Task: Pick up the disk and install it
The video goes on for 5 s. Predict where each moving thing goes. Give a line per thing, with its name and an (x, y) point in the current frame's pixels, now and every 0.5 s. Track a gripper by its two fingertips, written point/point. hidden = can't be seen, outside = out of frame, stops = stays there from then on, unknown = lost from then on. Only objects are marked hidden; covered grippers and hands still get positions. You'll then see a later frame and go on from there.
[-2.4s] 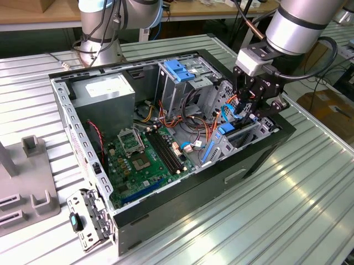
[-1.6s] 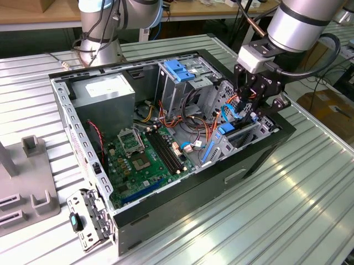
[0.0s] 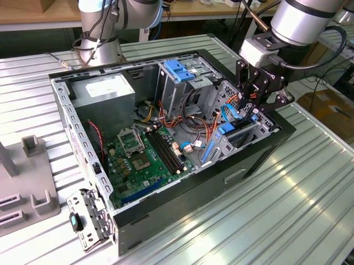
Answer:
gripper: (242, 107)/(249, 115) (242, 107)/(249, 115) (242, 106)/(250, 114) (243, 106)/(251, 114) (244, 104)/(252, 112) (245, 102)/(252, 110) stops

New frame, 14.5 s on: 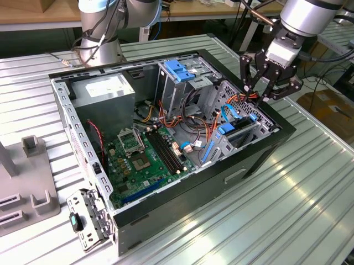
gripper: (247, 98)/(257, 104) (247, 98)/(257, 104) (248, 97)/(258, 103) (249, 94)/(259, 100) (249, 94)/(259, 100) (251, 94)/(261, 99) (251, 94)/(262, 99) (254, 93)/(264, 98) stops

